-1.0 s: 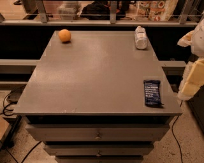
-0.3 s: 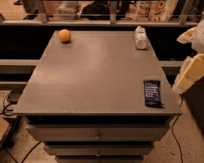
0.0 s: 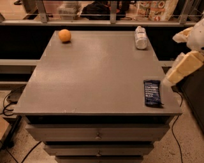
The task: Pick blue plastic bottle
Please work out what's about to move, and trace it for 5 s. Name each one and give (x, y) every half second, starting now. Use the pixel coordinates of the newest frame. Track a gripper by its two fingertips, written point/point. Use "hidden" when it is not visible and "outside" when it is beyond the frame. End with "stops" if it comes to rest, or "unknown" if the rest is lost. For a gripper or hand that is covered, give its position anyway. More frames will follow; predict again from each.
robot gripper: (166, 82)/(174, 38) (156, 69)/(168, 33) (152, 65)/(166, 32) (146, 56)/(166, 28) (142, 46)/(167, 26) (139, 44)/(164, 28) (137, 41)/(161, 29) (134, 40)/(158, 31) (131, 39)/(155, 33) (128, 42)/(151, 34) (132, 43)/(147, 35)

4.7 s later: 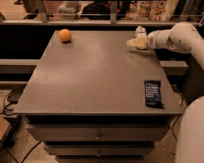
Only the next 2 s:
plastic bottle with blue and white label: (141, 38) (140, 36) (138, 30) (133, 19) (124, 4)
robot gripper: (128, 43)/(149, 35) (134, 43)/(146, 34) (135, 36)/(144, 29) (133, 25)/(142, 18) (127, 9)/(136, 2)

